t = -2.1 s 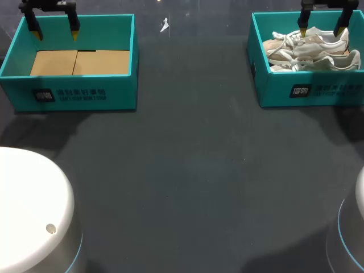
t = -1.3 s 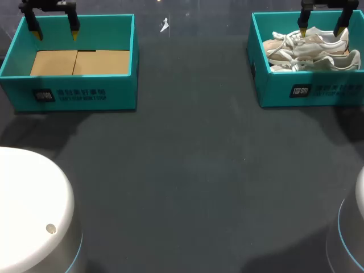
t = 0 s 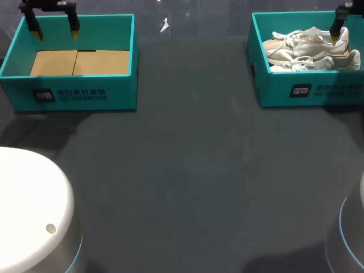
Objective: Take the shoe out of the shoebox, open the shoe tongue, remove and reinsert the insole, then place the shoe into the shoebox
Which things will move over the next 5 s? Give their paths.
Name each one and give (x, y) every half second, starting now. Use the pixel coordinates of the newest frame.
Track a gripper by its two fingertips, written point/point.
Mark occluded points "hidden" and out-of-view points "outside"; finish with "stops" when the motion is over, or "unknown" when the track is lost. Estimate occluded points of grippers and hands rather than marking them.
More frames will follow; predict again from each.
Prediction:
robot's right gripper: (333, 45)/(363, 46) (340, 52)/outside (341, 58)/outside (343, 61)/outside (345, 66)/outside (343, 72)/(362, 70) (341, 70)/(361, 68) (347, 73)/(359, 72) (347, 73)/(358, 72) (346, 71)/(357, 71) (349, 68)/(359, 67)

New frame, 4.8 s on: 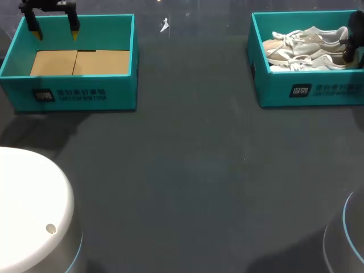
white sneaker: (313, 68) (315, 67) (317, 64) (320, 57) (323, 47) (325, 37) (319, 28) (303, 27) (277, 43) (257, 59) (242, 77)
robot's right gripper: (348, 69)/(359, 68) (352, 67)/(360, 67) (356, 64)/(363, 64) (361, 55)/outside outside outside outside (358, 24)/(362, 24) (327, 43)/(331, 43) (316, 53)/(320, 53) (299, 70)/(303, 70)

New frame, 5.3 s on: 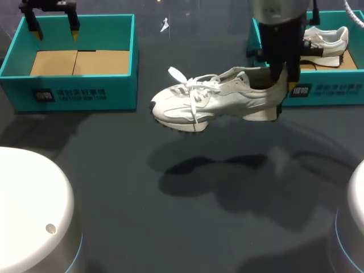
white sneaker: (220, 100) (208, 119) (197, 139) (193, 154) (190, 168) (190, 173) (191, 174) (188, 179) (186, 187) (184, 194) (184, 195)
robot's right gripper: (281, 91)/(286, 92) (274, 99)/(279, 100) (259, 123)/(263, 124) (256, 133)/(260, 133) (251, 153)/(255, 152) (245, 156)/(249, 156) (247, 157)/(250, 157) (242, 162)/(246, 162) (240, 168)/(243, 168) (237, 172)/(240, 172) (232, 176)/(242, 175)

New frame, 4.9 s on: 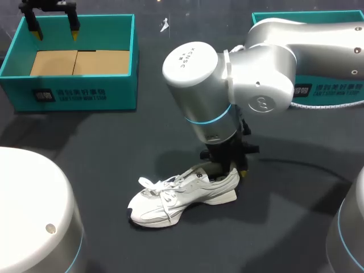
robot's right gripper: (234, 175)/(241, 175) (225, 173)/(245, 172) (218, 155)/(252, 156) (226, 150)/(263, 147) (238, 152)/(271, 141) (264, 160)/(283, 140) (291, 161)/(294, 140) (300, 165)/(301, 140) (304, 175)/(301, 150) (303, 176)/(297, 151) (299, 176)/(291, 151)

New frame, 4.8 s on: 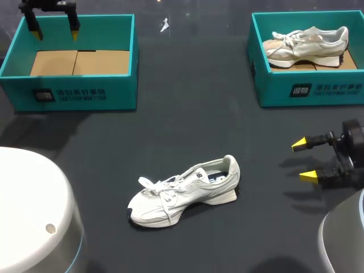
robot's right gripper: (299, 177)/(292, 152) (296, 181)/(287, 153) (285, 179)/(275, 153) (274, 178)/(263, 152) (266, 181)/(254, 155) (252, 183)/(239, 159) (242, 187)/(230, 163) (235, 191)/(224, 166) (231, 193)/(220, 168) (226, 195)/(214, 170) (222, 198)/(210, 173)

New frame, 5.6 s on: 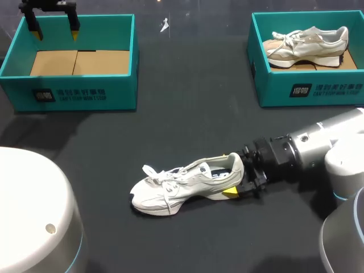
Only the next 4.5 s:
robot's left gripper: (43, 39)/(74, 38) (43, 39)/(74, 38) (43, 39)/(74, 38) (50, 36)/(80, 34) (63, 53)/(96, 52) (92, 82)/(126, 85) (115, 102)/(150, 107) (135, 122)/(171, 129) (154, 142)/(191, 147) (159, 144)/(196, 149)
robot's right gripper: (223, 193)/(216, 170) (228, 195)/(224, 171) stops

